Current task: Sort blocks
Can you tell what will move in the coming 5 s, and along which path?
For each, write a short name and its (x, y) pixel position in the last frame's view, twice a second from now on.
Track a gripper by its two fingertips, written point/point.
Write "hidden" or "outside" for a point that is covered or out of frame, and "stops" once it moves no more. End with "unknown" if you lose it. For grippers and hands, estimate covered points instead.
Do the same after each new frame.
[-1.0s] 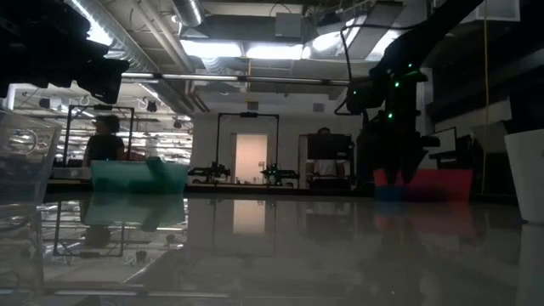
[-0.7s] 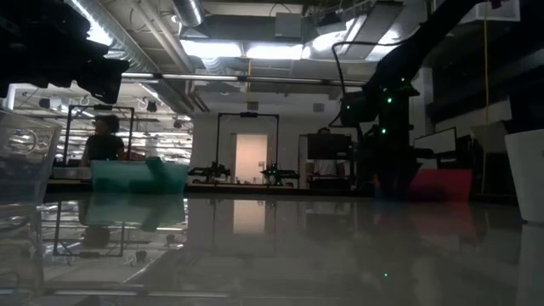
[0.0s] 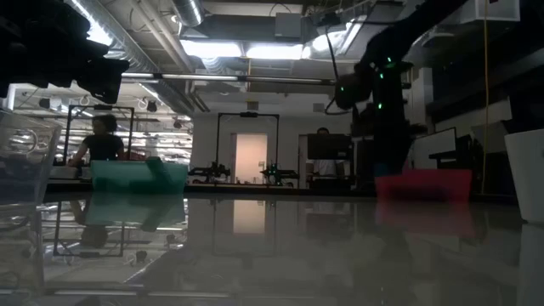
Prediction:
blue block: (388, 168) (395, 153) (405, 193) stops
robot's right gripper: (395, 172)/(400, 171) (408, 142)/(411, 138) (404, 147)/(411, 142) (361, 131)/(364, 129) (367, 84)/(368, 87) (426, 106)/(421, 111) (438, 77)/(431, 92) (429, 75)/(418, 90) (437, 104)/(423, 110) (446, 62)/(431, 72) (446, 63)/(431, 74)

